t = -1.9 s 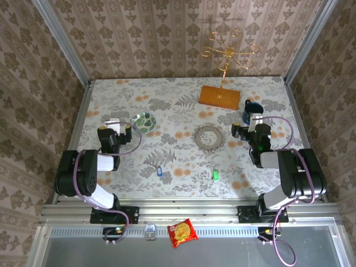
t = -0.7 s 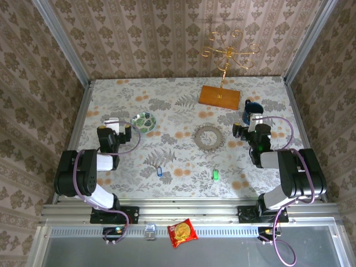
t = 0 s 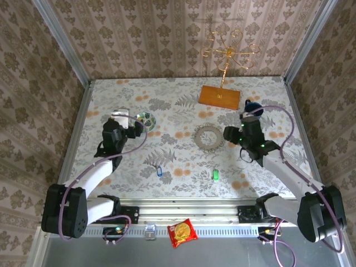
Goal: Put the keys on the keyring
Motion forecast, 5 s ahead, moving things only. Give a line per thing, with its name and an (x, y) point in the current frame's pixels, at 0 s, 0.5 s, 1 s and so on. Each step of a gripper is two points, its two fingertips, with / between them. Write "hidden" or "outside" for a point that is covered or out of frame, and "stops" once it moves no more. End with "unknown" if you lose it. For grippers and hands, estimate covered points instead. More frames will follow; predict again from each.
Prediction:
metal disc with keyrings: (209, 138) (209, 138) (209, 138) (209, 138) (209, 138) (210, 138) (209, 138) (203, 141) (192, 143) stops
robot's left gripper: (120, 117)/(139, 118) (166, 133)/(177, 137) (194, 140)/(200, 144) (200, 147)/(205, 149) (201, 150)/(205, 152) (205, 149)/(207, 151) (204, 149)/(205, 149) (201, 142)/(201, 142) (189, 136)/(189, 136) stops
robot's right gripper: (227, 130)/(237, 133) (215, 142)/(224, 144) (229, 144)/(237, 148) (229, 145)/(237, 149) (229, 146)/(237, 150) (229, 146)/(236, 150) (229, 145)/(236, 149) (218, 130)/(226, 129) (201, 135)/(207, 127) (193, 136)/(195, 131) (191, 143)/(192, 138)

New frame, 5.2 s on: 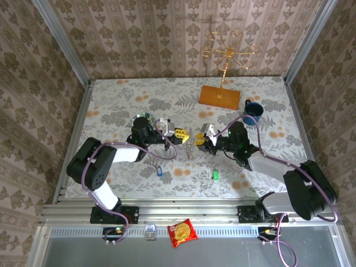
robot's left gripper: (189, 136)/(189, 136) (190, 138)/(190, 138) (190, 142)/(190, 142) (190, 143)/(190, 143) (189, 143)/(189, 143) (188, 144)/(188, 145) (188, 144)/(188, 144) stops
robot's right gripper: (194, 142)/(196, 137) (194, 142)/(196, 137) (192, 144)/(194, 139) (191, 145)/(191, 142) (191, 143)/(191, 143) (190, 145)/(190, 144) (190, 145)/(191, 141) (189, 144)/(190, 141) (188, 144)/(189, 141) stops

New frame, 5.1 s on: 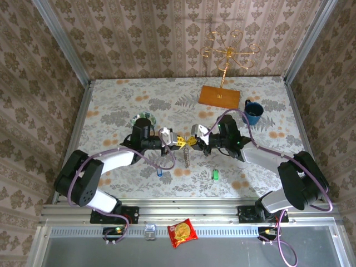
robot's right gripper: (187, 143)/(187, 143) (188, 144)/(189, 138) (187, 142)/(188, 138) (187, 142)/(187, 141) (186, 143)/(186, 143) (188, 146)/(189, 140) (187, 146)/(188, 142) (205, 144)/(209, 142) (218, 173)/(224, 172) (213, 169)/(217, 168) (213, 168)/(215, 167)

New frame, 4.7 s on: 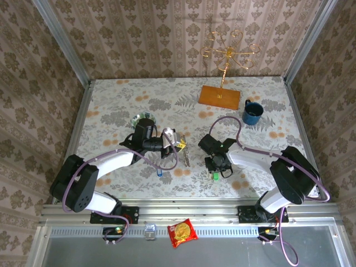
key with green tag: (214, 175) (214, 175) (214, 175) (215, 175) (215, 175) (215, 175) (215, 175) hidden hidden (195, 150) (193, 148)
robot's right gripper: (213, 169)/(217, 168) (213, 168)/(215, 167) (214, 167)/(216, 167) (215, 168)/(216, 168) (215, 168)/(216, 167) (215, 168)/(217, 168) (215, 168)/(217, 168) (213, 162)/(213, 162) (207, 148)/(207, 148) (198, 147)/(199, 147) (193, 142)/(193, 142)

